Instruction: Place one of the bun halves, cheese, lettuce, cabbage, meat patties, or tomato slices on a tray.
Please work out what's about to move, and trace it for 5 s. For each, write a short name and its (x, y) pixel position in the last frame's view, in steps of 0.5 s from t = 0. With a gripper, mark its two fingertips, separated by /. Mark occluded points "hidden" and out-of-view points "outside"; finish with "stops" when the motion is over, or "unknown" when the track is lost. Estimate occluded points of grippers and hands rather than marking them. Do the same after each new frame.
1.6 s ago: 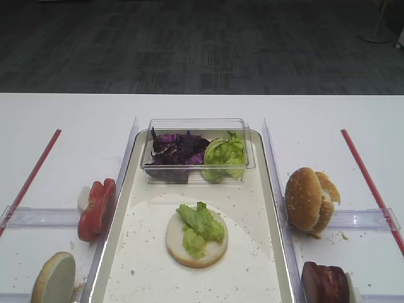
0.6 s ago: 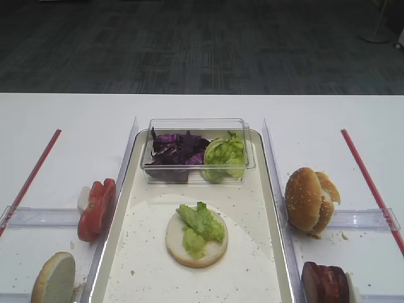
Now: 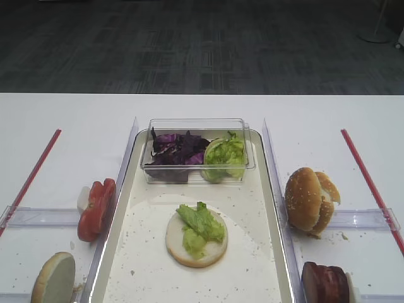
robot's left gripper: outside outside outside outside outside outside outside/(0, 186) (16, 193)/(56, 196) (79, 186)/(120, 186) (93, 189)/(134, 187) (103, 198)/(141, 196)

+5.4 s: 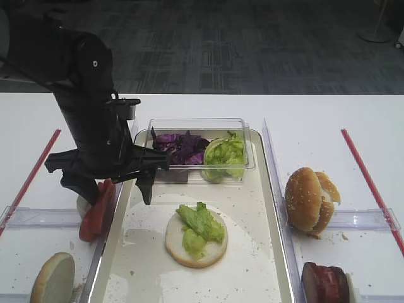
red tomato slice: (104, 207) (105, 208) (104, 208) (103, 206) (101, 197) (109, 189) (161, 190) (202, 193) (202, 205) (203, 217) (205, 223)
robot's left gripper: (105, 202)/(142, 201) (106, 202)/(132, 202) (112, 202)/(118, 202) (114, 202)/(114, 202) (108, 189)/(108, 189) (104, 183)/(104, 183) (158, 194)/(158, 194) (208, 181)/(208, 181) (207, 194)/(207, 194) (208, 213)/(208, 213) (209, 219)/(209, 219)

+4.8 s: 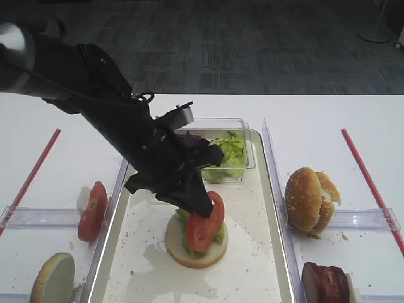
red tomato slice: (205, 222) (205, 225) (200, 227) (196, 229) stops
robot's left gripper: (210, 216)/(210, 216) (209, 219)/(209, 219) (202, 222)/(208, 221) (188, 225)/(217, 220) (181, 227)/(213, 222) (174, 218)/(205, 214) (174, 213)/(206, 208) (173, 187)/(206, 181) (167, 165)/(202, 158) (82, 176)/(118, 184) (55, 174)/(93, 184)

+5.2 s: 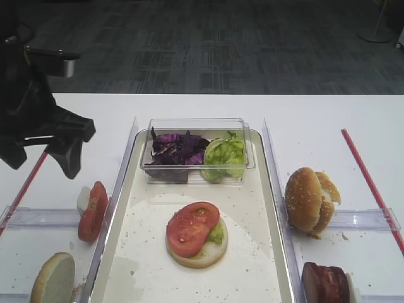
robot's left gripper: (28, 166)/(67, 172) outside/(2, 159) outside outside outside outside stops

